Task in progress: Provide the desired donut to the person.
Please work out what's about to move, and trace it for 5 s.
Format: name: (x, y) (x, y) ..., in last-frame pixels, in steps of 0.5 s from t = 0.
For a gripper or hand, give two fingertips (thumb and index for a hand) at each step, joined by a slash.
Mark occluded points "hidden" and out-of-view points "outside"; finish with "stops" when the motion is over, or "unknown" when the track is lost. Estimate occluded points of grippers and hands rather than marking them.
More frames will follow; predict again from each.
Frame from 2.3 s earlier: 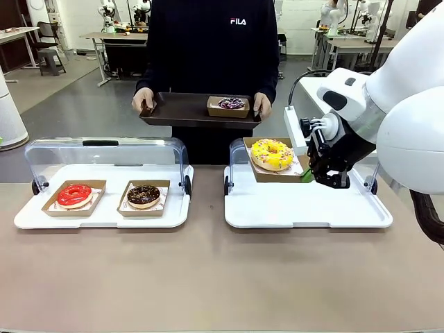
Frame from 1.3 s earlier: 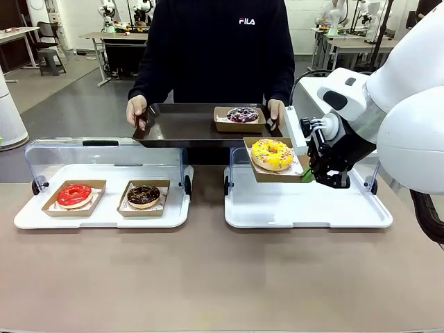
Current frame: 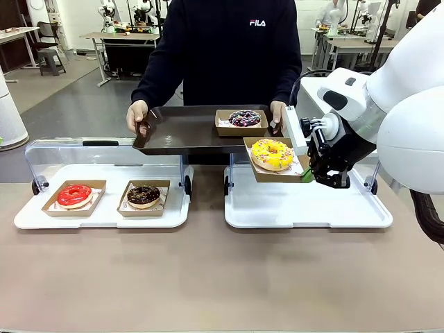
yellow sprinkled donut in paper box: (276, 160) (276, 160) (276, 160) (276, 160) (276, 160) (276, 160) (246, 128) (194, 93) (167, 116) (171, 128) (173, 130)
robot's right gripper: (305, 179)/(305, 180) (305, 179)/(305, 180) (305, 179)/(305, 180) (305, 179)/(305, 180) (305, 179)/(305, 180) (305, 179)/(305, 180) (300, 170)/(300, 170) (218, 99)/(218, 100) (183, 125)/(183, 126) (189, 127)/(190, 143) (193, 116)/(195, 139)

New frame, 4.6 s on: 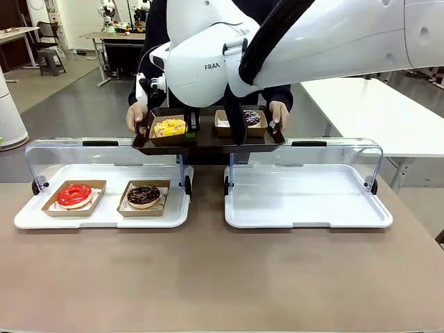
yellow sprinkled donut in paper box: (172, 130) (174, 130) (174, 130) (173, 130) (195, 126) (221, 122) (283, 104) (334, 100) (376, 119) (391, 128) (393, 130)
dark brown serving tray: (209, 130) (209, 130) (209, 130) (209, 130) (223, 124) (241, 118) (288, 101) (328, 97) (362, 113) (375, 121) (377, 123)
white-drizzled chocolate donut in paper box: (241, 122) (241, 122) (241, 122) (241, 122) (250, 115) (261, 107) (294, 90) (325, 86) hidden hidden hidden
hand on the left: (138, 120)/(142, 133) (138, 120)/(142, 133) (138, 120)/(142, 133) (138, 120)/(142, 133) (162, 118)/(167, 133) (192, 116)/(198, 133) (266, 102)/(274, 115) (329, 100)/(334, 111) (373, 117)/(377, 126) (393, 126)/(393, 137) (394, 129)/(395, 139)
hand on the right: (276, 122)/(282, 131) (276, 122)/(282, 131) (276, 122)/(282, 131) (276, 122)/(282, 131) (280, 113)/(287, 121) (285, 101)/(293, 107) (306, 84)/(314, 87) (325, 79)/(332, 82) (343, 90)/(349, 95) outside outside
robot's right gripper: (189, 124)/(191, 143) (192, 113)/(195, 138) (195, 112)/(197, 137) (196, 113)/(198, 137) (195, 113)/(197, 137) (209, 100)/(209, 124) (298, 115)/(296, 136) (331, 134)/(328, 156) (330, 129)/(327, 149) (332, 118)/(327, 139) (334, 121)/(329, 142)

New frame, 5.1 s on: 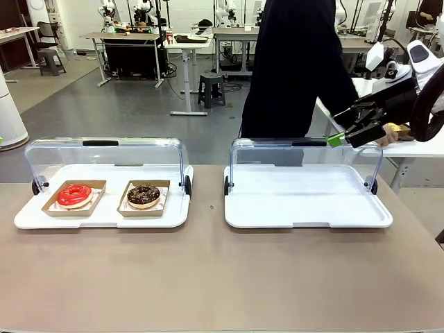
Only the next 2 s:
hand on the left: (394, 130)/(395, 139) (267, 136)/(264, 140) (218, 129)/(216, 131) (223, 124)/(221, 128) (226, 131)/(224, 134)

